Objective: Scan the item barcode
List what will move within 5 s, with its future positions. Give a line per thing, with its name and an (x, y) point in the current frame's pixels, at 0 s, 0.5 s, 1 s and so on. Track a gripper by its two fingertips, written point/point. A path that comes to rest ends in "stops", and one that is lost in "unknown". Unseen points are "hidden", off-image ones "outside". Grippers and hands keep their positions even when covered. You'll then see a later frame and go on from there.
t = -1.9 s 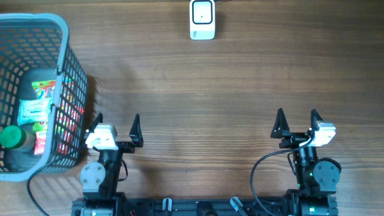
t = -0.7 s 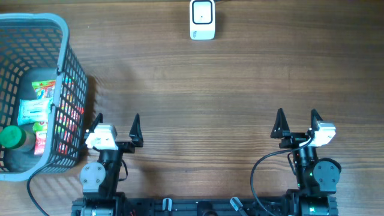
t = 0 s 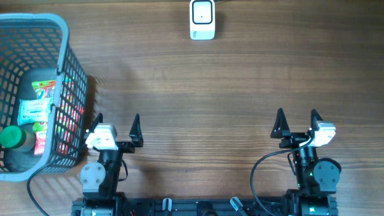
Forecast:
green-lidded jar: (17, 139) (17, 139) hidden (17, 139) (17, 139) (17, 139) hidden hidden hidden (196, 101) (196, 100)
robot's left gripper: (104, 114)/(136, 115) (107, 105)/(139, 108) (55, 76)/(99, 68) outside (13, 148)/(21, 117) (11, 156)/(18, 126) (17, 149)/(23, 132) outside (185, 79)/(204, 81) (193, 86)/(208, 101) (156, 34)/(194, 48)

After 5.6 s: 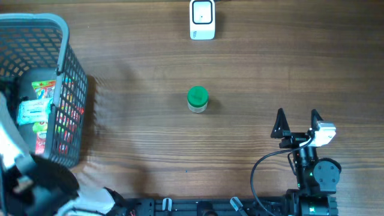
teal packet: (35, 112) (36, 111) (105, 86) (189, 55) (229, 90) (226, 94) stops
colourful Haribo candy bag: (53, 105) (53, 105) (53, 105) (53, 105) (53, 105) (53, 105) (53, 105) (53, 105) (43, 98) (40, 96) (42, 98)
robot's left gripper: (11, 127)/(16, 94) (38, 124)/(43, 100) (15, 95)/(15, 94) (171, 32)/(173, 31) (230, 92)/(234, 92) (189, 35)/(224, 30) (2, 90)/(14, 52) (51, 121)/(60, 94) (65, 101)/(65, 101) outside (30, 108)/(41, 78)

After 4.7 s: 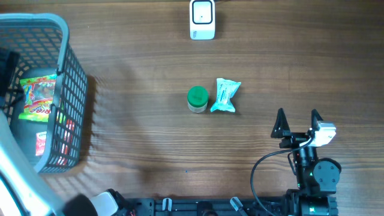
colourful Haribo candy bag: (42, 98) (42, 98) (41, 98) (61, 72) (94, 64) (139, 91) (158, 106) (154, 111) stops
robot's left gripper: outside/(7, 57) (39, 114)/(49, 86) (47, 98)/(48, 94) outside (141, 85)/(141, 85) (154, 103)/(178, 95) (163, 97)/(163, 97) (137, 84)/(160, 76) (18, 113)/(30, 75) (37, 138)/(43, 110) (49, 145)/(53, 136)

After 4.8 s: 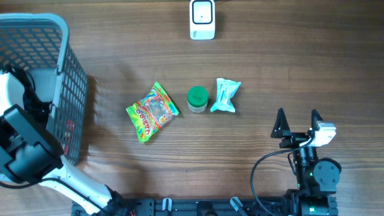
small red and white pack: hidden hidden hidden hidden (258, 90) (261, 104) stops
robot's left gripper: (48, 148)/(56, 124) (41, 135)/(41, 135) outside (204, 40)/(204, 40) (264, 90)/(267, 90) (237, 76)/(260, 81) (46, 42)/(76, 10) (33, 143)/(22, 114) (67, 149)/(54, 126) (65, 152)/(51, 129) (48, 142)/(46, 114)

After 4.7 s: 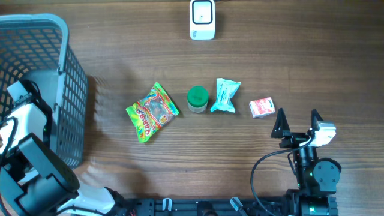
red Nescafe stick sachet: hidden (53, 130) (53, 130) (54, 130) (34, 113) (14, 96) (114, 96) (244, 100) (244, 111) stops
robot's left gripper: (49, 147)/(38, 121) (53, 144)/(52, 119) (47, 126)/(47, 126) (32, 128)/(35, 97) (66, 128)/(66, 118) (6, 101)/(6, 101) (131, 50)/(131, 50) (244, 107)/(244, 107) (225, 108)/(250, 116) outside outside

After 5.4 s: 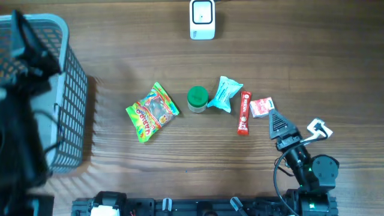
red Nescafe stick sachet: (244, 113) (244, 113) (244, 113) (244, 113) (244, 113) (244, 113) (244, 113) (244, 113) (233, 115) (216, 120) (198, 124)
robot's left gripper: outside/(19, 13) outside outside outside outside (46, 134)/(96, 135) (90, 120)/(128, 123) (102, 118)/(135, 120) (106, 121)/(138, 122) (108, 126)/(139, 127) (111, 133)/(141, 133)
robot's right gripper: (270, 111)/(275, 117) (246, 130)/(256, 143) (247, 117)/(271, 125) (246, 119)/(274, 124) (260, 122)/(292, 128) (255, 106)/(287, 114) (235, 110)/(260, 113) (231, 116)/(253, 115) (243, 114)/(256, 113) (244, 114)/(244, 114) (206, 127)/(207, 127)

